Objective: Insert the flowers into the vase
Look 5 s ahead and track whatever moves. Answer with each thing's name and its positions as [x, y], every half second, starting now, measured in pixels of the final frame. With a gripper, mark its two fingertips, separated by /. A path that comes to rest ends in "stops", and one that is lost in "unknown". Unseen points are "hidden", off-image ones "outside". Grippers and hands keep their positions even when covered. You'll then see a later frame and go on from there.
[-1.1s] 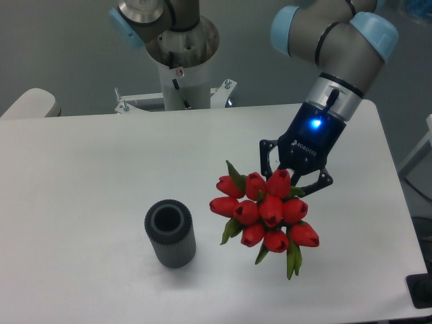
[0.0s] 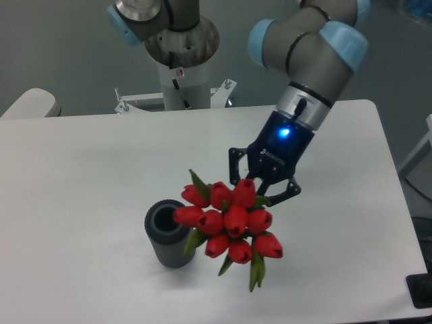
red tulip bouquet: [229, 224] [195, 214] [167, 176] [148, 148] [142, 145] [141, 152] [142, 162] [150, 176] [158, 190] [158, 201] [155, 217]
gripper: [241, 221]/[231, 214] [212, 223]/[202, 216] [184, 202]/[175, 193] [159, 186]/[151, 175] [156, 186]/[148, 177] [154, 189]/[147, 180] [152, 192]/[146, 184] [159, 207]/[153, 198] [168, 216]/[161, 207] [176, 223]/[163, 205] [194, 229]/[168, 196]

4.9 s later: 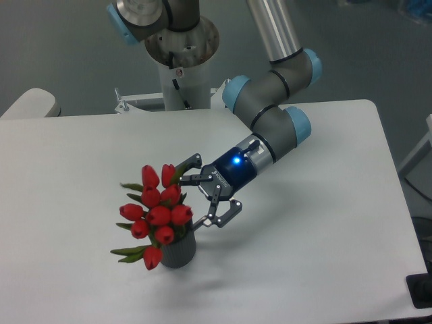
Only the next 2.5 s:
gripper: [190, 229]/[166, 197] [217, 227]/[187, 195] [270, 213]/[233, 188] [294, 194]/[248, 172] [333, 177]/[286, 165] [357, 175]/[319, 156]

